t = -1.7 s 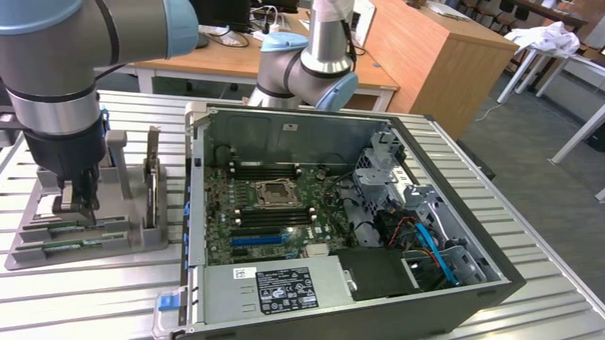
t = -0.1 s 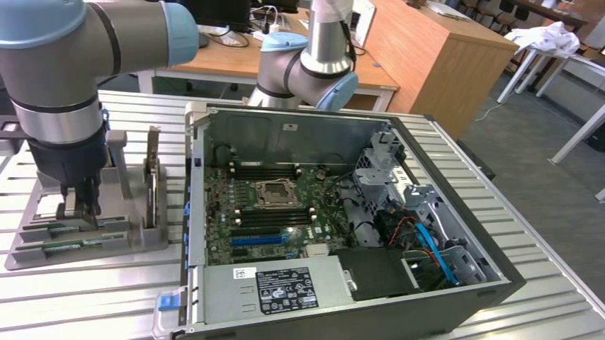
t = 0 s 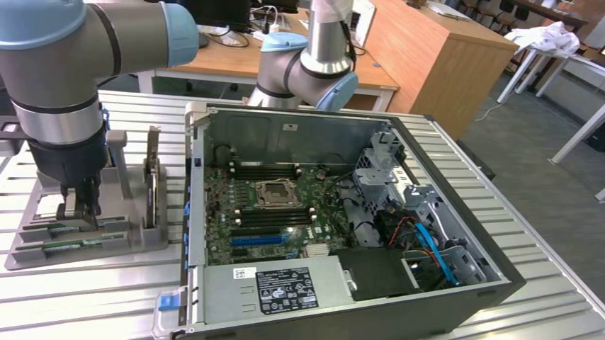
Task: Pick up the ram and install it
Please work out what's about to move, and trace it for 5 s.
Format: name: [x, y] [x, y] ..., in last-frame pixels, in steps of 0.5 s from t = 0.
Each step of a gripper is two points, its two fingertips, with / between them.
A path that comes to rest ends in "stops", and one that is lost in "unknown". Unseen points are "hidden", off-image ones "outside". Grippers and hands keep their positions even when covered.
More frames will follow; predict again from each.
gripper: [93, 216]/[90, 230] [93, 218]/[90, 231] [94, 219]/[91, 233] [94, 221]/[91, 235] [94, 223]/[91, 237] [90, 224]/[87, 238] [87, 226]/[84, 240] [87, 227]/[84, 241] [87, 226]/[85, 239] [87, 224]/[85, 237] [83, 228]/[81, 243]

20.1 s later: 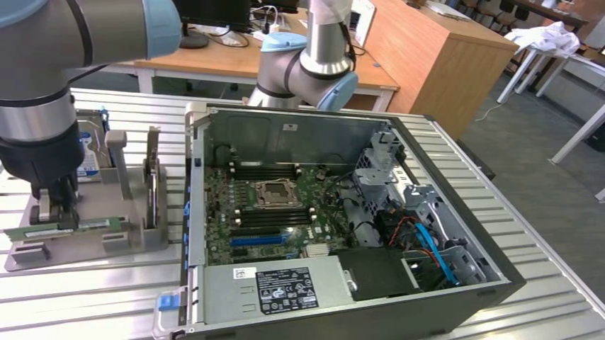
green RAM stick: [61, 229] [61, 227] [61, 226] [60, 225] [60, 223] [59, 222] [58, 220] [58, 219] [56, 218] stops
gripper: [70, 226]/[70, 226] [70, 224]/[69, 225] [69, 223]/[69, 224] [69, 222]/[68, 223] [68, 220]/[68, 221] [67, 219]/[67, 219] [67, 217]/[67, 218] [66, 216]/[66, 217] [66, 214]/[65, 215] stops

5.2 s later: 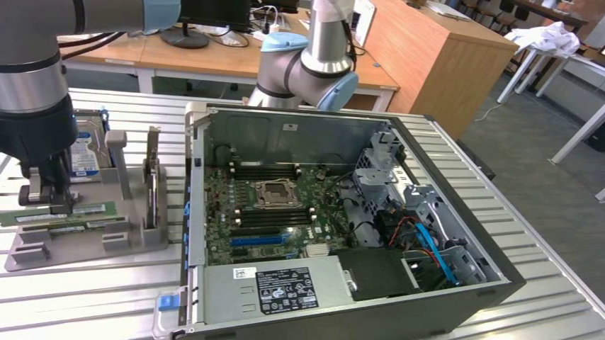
green RAM stick: [54, 213] [53, 211] [52, 209] [51, 207] [51, 205] [50, 204] [49, 202] [49, 200] [47, 198] stops
gripper: [64, 211]/[64, 211] [63, 209]/[63, 210] [62, 205]/[62, 206] [61, 204]/[61, 204] [61, 202]/[60, 203] [60, 200]/[60, 201] [59, 199]/[59, 199] [58, 197]/[58, 198] [58, 195]/[57, 196] stops

